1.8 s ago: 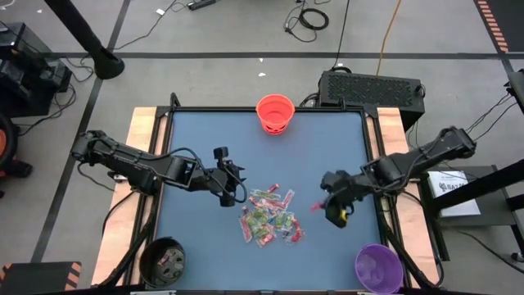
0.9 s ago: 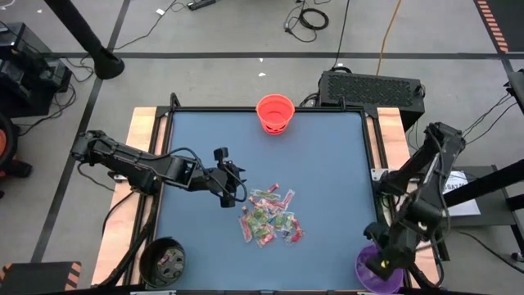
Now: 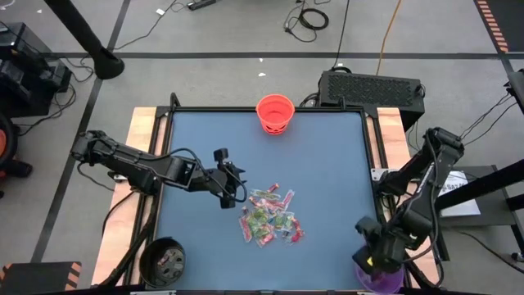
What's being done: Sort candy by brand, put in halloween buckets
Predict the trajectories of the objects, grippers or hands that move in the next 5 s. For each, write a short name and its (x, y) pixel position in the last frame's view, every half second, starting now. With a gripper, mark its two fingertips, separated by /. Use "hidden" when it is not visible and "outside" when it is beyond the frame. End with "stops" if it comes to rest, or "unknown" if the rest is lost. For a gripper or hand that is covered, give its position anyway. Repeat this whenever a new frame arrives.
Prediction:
small dark red candy: (246, 211) (246, 211) (246, 211) hidden hidden hidden hidden hidden hidden (240, 202) (240, 202)
robot's left gripper: (245, 172)/(246, 181) (246, 174)/(248, 183) (251, 181)/(253, 190) (246, 201)/(246, 209) (245, 205)/(245, 213) (246, 215)/(245, 221) (250, 214)/(249, 219) (247, 209)/(247, 211) (255, 189)/(255, 194) (261, 189)/(260, 198) (260, 191)/(259, 196)
robot's right gripper: (366, 258)/(373, 251) (308, 200)/(313, 190) (286, 174)/(288, 164) (282, 183)/(281, 174) (281, 186)/(281, 177) (283, 193)/(283, 184) (284, 193)/(284, 185) (282, 194)/(283, 185) (289, 196)/(289, 187) (292, 196)/(292, 187) (295, 196)/(295, 188)

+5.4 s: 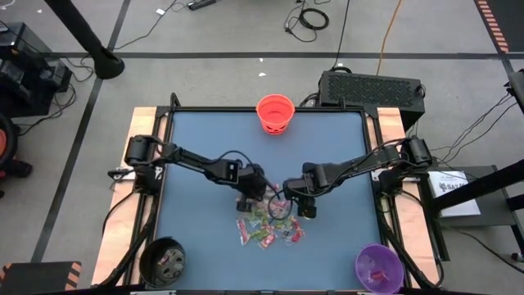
green wrapped candy: (264, 195) (260, 189) (244, 169) (229, 148) (230, 149) (231, 148) (224, 133) (229, 112) (259, 91) hidden (274, 117)
robot's left gripper: (258, 192)/(258, 193) (246, 184)/(246, 185) (237, 160)/(238, 162) (228, 152)/(228, 154) (227, 151)/(227, 153) (228, 148)/(229, 150) (218, 130)/(219, 132) (215, 116)/(217, 117) (252, 98)/(253, 99) (266, 101)/(269, 105) (263, 122)/(268, 132)
robot's right gripper: (303, 198)/(305, 189) (303, 199)/(304, 190) (297, 202)/(297, 197) (292, 203)/(292, 199) (292, 202)/(291, 198) (290, 197)/(290, 194) (290, 197)/(290, 193) (290, 197)/(290, 193) (304, 194)/(304, 190) stops

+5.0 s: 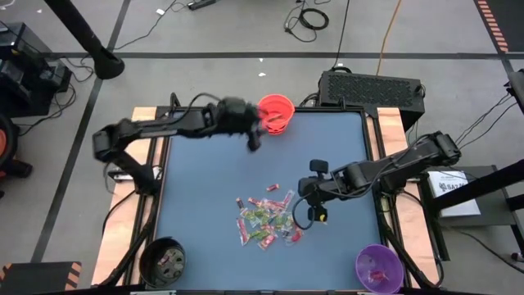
pink candy stick in clear wrapper: (287, 200) (287, 200) (287, 200) (286, 200) (282, 199) (280, 195) (284, 194) (285, 152) (286, 156) (287, 155) (290, 148)
robot's left gripper: (263, 122)/(268, 132) (244, 174)/(244, 183) (242, 173)/(243, 183) (243, 173)/(244, 182) (243, 173)/(244, 182) (243, 173)/(244, 182) (243, 173)/(244, 182) (245, 170)/(246, 179) (245, 167)/(247, 177) (245, 164)/(247, 174) (245, 163)/(247, 173)
robot's right gripper: (303, 194)/(303, 190) (292, 199)/(292, 197) (292, 203)/(290, 195) (290, 205)/(287, 198) (289, 203)/(288, 200) (298, 199)/(298, 199) (298, 194)/(298, 194) (297, 151)/(297, 151) (304, 139)/(304, 139) (298, 157)/(298, 157) (303, 148)/(304, 148)

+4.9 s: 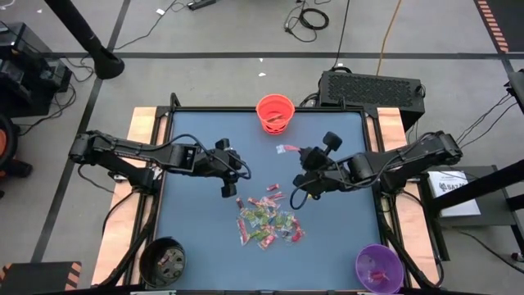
pink candy stick in clear wrapper: (288, 148) (296, 148) (299, 143) (295, 110) (281, 94) (273, 105) (275, 120) stops
robot's left gripper: (245, 163)/(247, 173) (245, 164)/(247, 173) (250, 162)/(251, 172) (254, 159)/(256, 169) (253, 156)/(255, 166) (252, 157)/(254, 167) (244, 182)/(243, 191) (241, 195)/(239, 204) (239, 197)/(236, 207) (243, 201)/(238, 211) (242, 204)/(239, 209)
robot's right gripper: (300, 150)/(301, 150) (309, 155)/(309, 154) (306, 153)/(307, 153) (303, 110)/(304, 110) (286, 99)/(286, 99) (276, 105)/(281, 101) (281, 141)/(286, 131) (285, 181)/(287, 170) stops

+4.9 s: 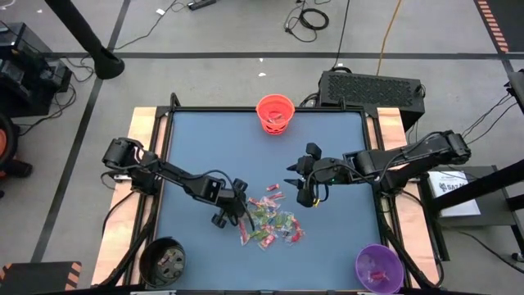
small dark red candy: hidden hidden (253, 192) (251, 171) (244, 163) (234, 173) (223, 183) (202, 208) hidden hidden (163, 261)
robot's left gripper: (242, 204)/(239, 209) (242, 204)/(241, 207) (253, 198)/(252, 202) (250, 166)/(249, 171) (249, 150)/(250, 154) (249, 161)/(250, 165) (234, 176)/(234, 181) (202, 203)/(201, 207) (171, 245)/(170, 249) (165, 257)/(164, 264) (170, 248)/(168, 258)

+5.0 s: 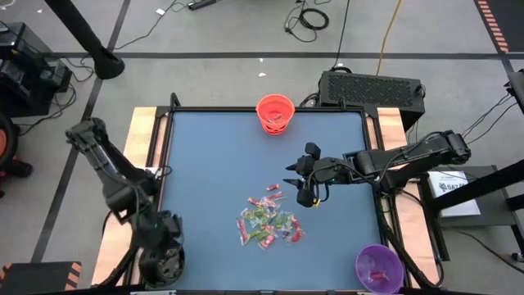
long red wrapped candy: (243, 231) (243, 231) (243, 231) (243, 231) (242, 230) (242, 214) (247, 162) (249, 167) (251, 173) (258, 120) (262, 88)
robot's left gripper: (170, 248)/(168, 258) (225, 202)/(223, 213) (237, 211)/(237, 221) (239, 214)/(239, 223) (240, 222)/(239, 225) (237, 209)/(237, 209) (232, 156)/(233, 156) (237, 158)/(237, 158) (243, 171)/(243, 171) (253, 125)/(253, 125) (260, 93)/(261, 94)

